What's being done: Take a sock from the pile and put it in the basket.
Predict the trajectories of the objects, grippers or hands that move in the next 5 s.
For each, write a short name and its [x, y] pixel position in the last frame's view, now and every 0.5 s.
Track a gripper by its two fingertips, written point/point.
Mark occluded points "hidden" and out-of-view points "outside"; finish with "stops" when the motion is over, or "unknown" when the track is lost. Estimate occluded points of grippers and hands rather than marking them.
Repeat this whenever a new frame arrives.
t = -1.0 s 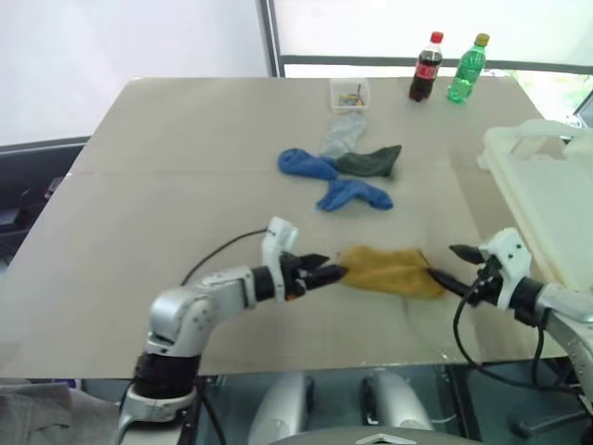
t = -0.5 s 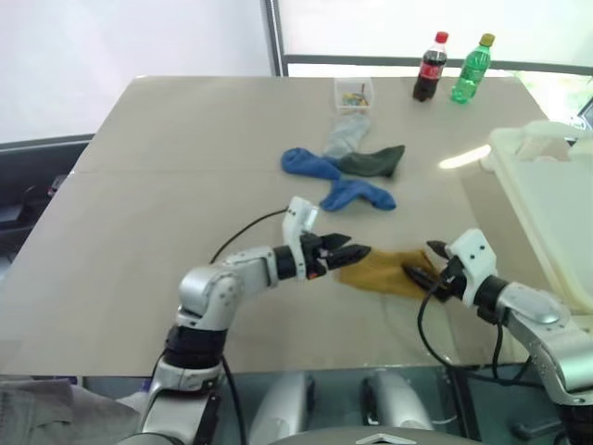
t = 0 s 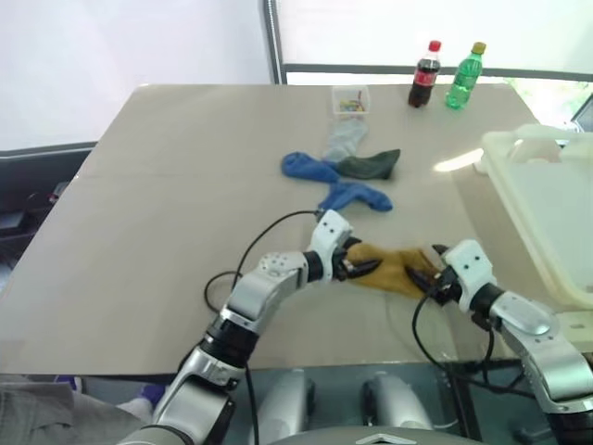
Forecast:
mustard yellow sock: [392, 272] [391, 273] [390, 274] [390, 274] [390, 274] [392, 274] [397, 273] [407, 270] [419, 268] [421, 277] [422, 278]
left gripper: [362, 241]/[384, 261] [356, 253]/[368, 264] [350, 264]/[353, 267] [352, 261]/[355, 263] [362, 261]/[359, 264] [379, 270]/[359, 286] [379, 262]/[358, 276] [399, 260]/[384, 269] [443, 258]/[427, 265] [452, 271]/[439, 277] [436, 265]/[423, 272]
right gripper: [432, 246]/[405, 268] [430, 246]/[401, 270] [428, 246]/[397, 272] [411, 265]/[405, 273] [413, 275]/[410, 279] [409, 273]/[405, 278] [411, 274]/[408, 278] [411, 274]/[408, 278] [412, 283]/[408, 287] [418, 282]/[412, 290] [437, 255]/[425, 274]

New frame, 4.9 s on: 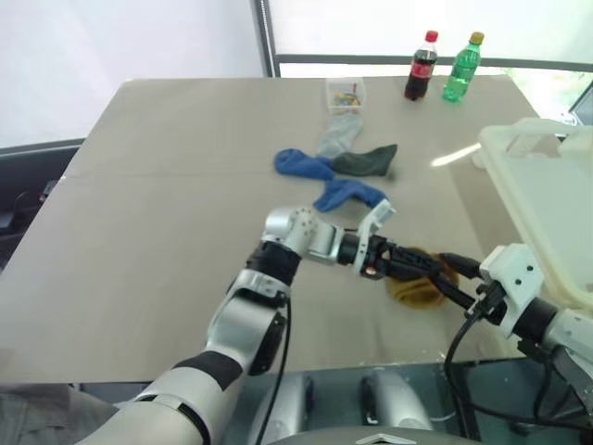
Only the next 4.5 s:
mustard yellow sock: [422, 278] [423, 279] [430, 279] [433, 284] [443, 272] [516, 179] [574, 199] [582, 214] [579, 212] [578, 210]
left gripper: [444, 266]/[431, 274] [403, 260]/[394, 263] [349, 229]/[362, 244] [335, 221]/[339, 260] [333, 214]/[338, 252] [339, 188]/[348, 224] [355, 152]/[369, 189] [358, 153]/[370, 194] [339, 165]/[355, 202] [305, 185]/[322, 218]
right gripper: [438, 255]/[427, 275] [433, 256]/[417, 268] [451, 228]/[412, 253] [451, 265]/[418, 285] [452, 257]/[432, 275] [515, 176]/[508, 183] [579, 198]/[574, 203] [588, 211]/[583, 216] [574, 185]/[541, 202] [511, 207]/[472, 240]

